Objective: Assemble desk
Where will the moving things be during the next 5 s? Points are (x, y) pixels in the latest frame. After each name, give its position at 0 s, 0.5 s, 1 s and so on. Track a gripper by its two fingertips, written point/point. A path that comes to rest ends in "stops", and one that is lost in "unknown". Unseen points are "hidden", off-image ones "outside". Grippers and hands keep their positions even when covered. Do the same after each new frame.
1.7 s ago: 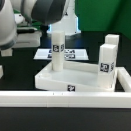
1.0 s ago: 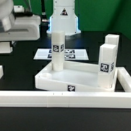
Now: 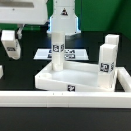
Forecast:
white desk leg: (11, 44) (13, 43) (21, 42) (30, 42) (38, 42) (41, 43) (43, 44) (45, 48) (45, 52) (45, 53) (45, 55)
gripper: (3, 39)/(14, 40) (9, 31)/(21, 31) (13, 30)/(25, 30) (25, 29)/(37, 30) (32, 28)/(44, 28) (33, 27)/(45, 28) (37, 29)/(49, 30) (41, 34)/(52, 35) (40, 37)/(52, 38) (40, 39)/(52, 40) (41, 41)/(52, 42)

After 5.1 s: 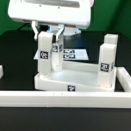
white desk leg: (45, 55) (43, 54) (43, 55) (42, 55) (42, 55) (42, 55) (42, 55) (42, 55) (42, 55) (42, 55) (41, 55)
white desk top with legs: (77, 76) (73, 77) stops
gripper: (40, 41)/(52, 42) (39, 40)/(50, 42) (39, 41)/(50, 43) (38, 42)/(49, 44) (36, 42)/(52, 45) (30, 39)/(55, 43) (29, 30)/(55, 33) (32, 37)/(57, 38) (31, 40)/(56, 40) (28, 43)/(54, 43) (35, 43)/(47, 43)

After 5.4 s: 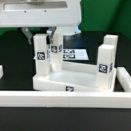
white desk leg: (42, 56) (44, 56) (45, 56) (46, 56) (44, 56) (44, 56) (44, 56) (44, 56) stops
gripper: (35, 44)/(47, 43) (39, 44)/(48, 46) (43, 44)/(48, 47) (45, 44)/(48, 47) (40, 43)/(53, 49) (32, 45)/(55, 49) (27, 46)/(53, 46) (31, 47)/(52, 46) (36, 47)/(47, 46) (36, 47)/(46, 48) (37, 46)/(44, 49)

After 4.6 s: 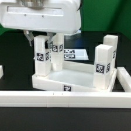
gripper: (36, 46)/(46, 48) (38, 46)/(44, 49) (39, 45)/(45, 50) (37, 44)/(48, 52) (33, 45)/(51, 50) (32, 47)/(56, 48) (30, 49)/(55, 47) (34, 49)/(50, 47) (37, 49)/(48, 48) (38, 48)/(49, 49) (40, 48)/(48, 50)

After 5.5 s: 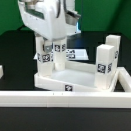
gripper: (42, 48)/(47, 51) (44, 48)/(44, 52) (45, 48)/(44, 53) (42, 48)/(48, 55) (37, 49)/(53, 54) (33, 51)/(56, 53) (30, 52)/(52, 51) (35, 52)/(47, 52) (35, 52)/(46, 52) (37, 51)/(44, 53) (38, 51)/(41, 54)

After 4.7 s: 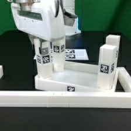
white desk leg: (44, 59) (44, 59) (44, 59) (45, 59) (45, 59) (45, 59) (44, 59) (44, 59) (44, 59) (46, 59) (47, 60)
gripper: (37, 51)/(42, 53) (39, 51)/(40, 54) (42, 51)/(40, 54) (41, 49)/(41, 57) (38, 49)/(48, 56) (34, 51)/(55, 54) (30, 51)/(55, 53) (36, 52)/(49, 53) (38, 52)/(48, 53) (40, 51)/(47, 54) (44, 51)/(46, 55)

